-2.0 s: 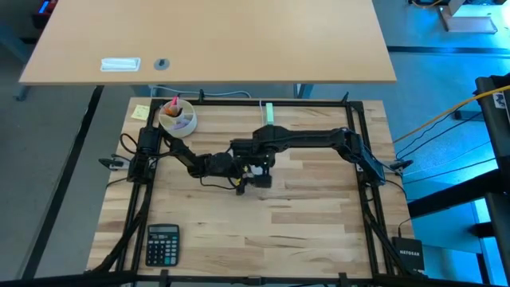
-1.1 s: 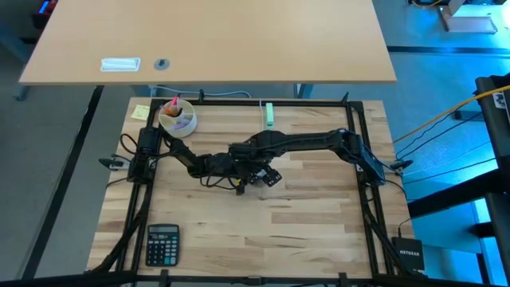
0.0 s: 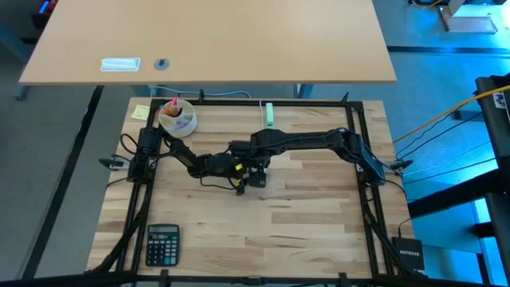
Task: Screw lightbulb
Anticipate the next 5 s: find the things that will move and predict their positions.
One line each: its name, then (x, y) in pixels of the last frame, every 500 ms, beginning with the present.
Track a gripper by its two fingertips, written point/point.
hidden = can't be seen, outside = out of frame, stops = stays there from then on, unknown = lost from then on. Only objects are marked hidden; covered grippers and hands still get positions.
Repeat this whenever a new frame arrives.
robot's left gripper: (261, 172)/(260, 181) (261, 172)/(260, 181) (261, 172)/(260, 181) (261, 172)/(260, 181) (261, 172)/(260, 181) (261, 172)/(260, 181) (261, 172)/(260, 181) (261, 172)/(260, 181) (262, 164)/(262, 178) (242, 157)/(244, 174) (221, 161)/(226, 174)
robot's right gripper: (256, 179)/(257, 165) (251, 176)/(262, 166) (251, 173)/(263, 165) (251, 177)/(263, 162) (262, 176)/(255, 159) (261, 177)/(254, 161) (258, 177)/(254, 163) (259, 179)/(258, 162) (262, 175)/(265, 157) (260, 173)/(259, 155) (265, 177)/(267, 159)

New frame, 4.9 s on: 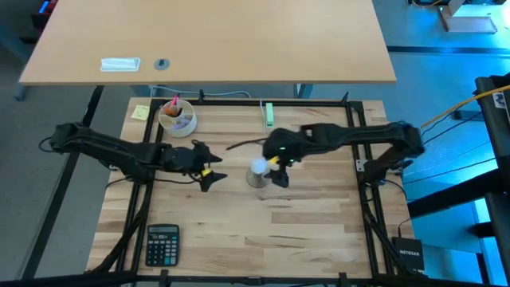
robot's left gripper: (223, 160)/(228, 174) (220, 153)/(227, 165) (218, 151)/(221, 165) (229, 156)/(227, 171) (244, 160)/(242, 176) (251, 166)/(249, 182) (254, 162)/(254, 178) (258, 158)/(259, 174) (259, 157)/(260, 172) (265, 158)/(267, 172) (266, 168)/(266, 176)
robot's right gripper: (264, 178)/(265, 161) (263, 179)/(266, 162) (254, 168)/(262, 154) (257, 148)/(272, 141) (250, 159)/(266, 154) (253, 157)/(269, 150) (255, 162)/(267, 150) (255, 161)/(264, 147) (256, 156)/(264, 141) (257, 155)/(263, 139) (263, 158)/(265, 142)

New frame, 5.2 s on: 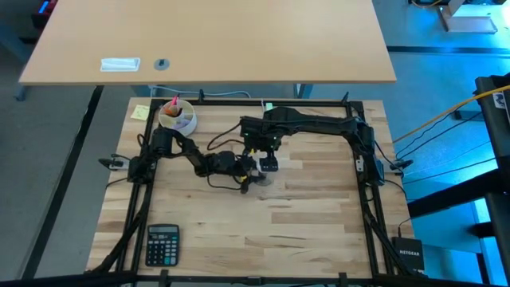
robot's right gripper: (264, 163)/(263, 146) (257, 166)/(270, 156) (255, 169)/(269, 161) (261, 172)/(262, 156) (265, 170)/(256, 156) (264, 170)/(258, 157) (260, 171)/(263, 158) (258, 171)/(266, 160) (267, 173)/(260, 161) (268, 173)/(257, 163) (260, 176)/(251, 157)

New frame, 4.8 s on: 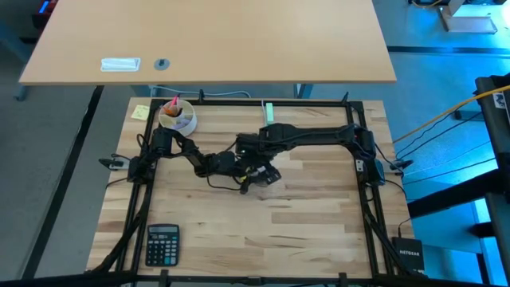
robot's right gripper: (260, 174)/(251, 160) (253, 169)/(255, 151) (260, 170)/(276, 159) (256, 171)/(273, 162) (260, 169)/(270, 162) (265, 172)/(267, 160) (271, 173)/(262, 162) (268, 175)/(258, 160) (264, 173)/(267, 154) (255, 167)/(272, 159) (255, 170)/(272, 163)

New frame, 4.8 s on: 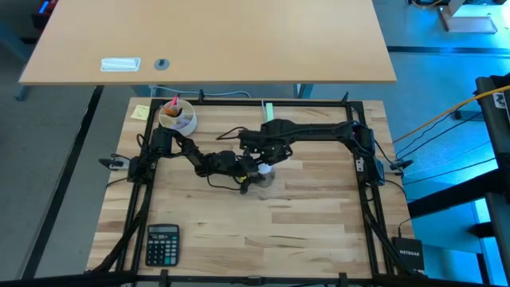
robot's right gripper: (255, 170)/(272, 163) (257, 169)/(270, 163) (261, 174)/(266, 162) (268, 173)/(259, 158) (266, 177)/(270, 160) (254, 169)/(270, 162) (255, 171)/(270, 165) (262, 176)/(273, 166) (268, 173)/(271, 162) (284, 148)/(277, 137) (270, 169)/(276, 155)

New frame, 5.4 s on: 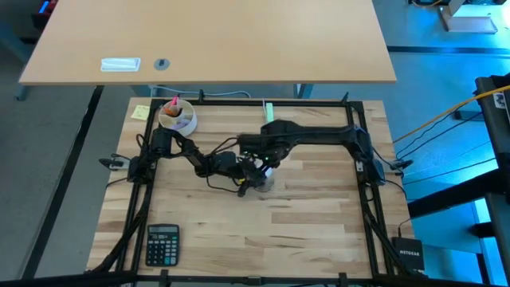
robot's right gripper: (259, 177)/(273, 162) (258, 179)/(271, 165) (260, 175)/(268, 164) (266, 176)/(264, 162) (266, 180)/(257, 166) (265, 182)/(261, 162) (252, 175)/(268, 163) (253, 177)/(270, 167) (255, 179)/(271, 167) (258, 177)/(269, 168) (262, 178)/(262, 164)

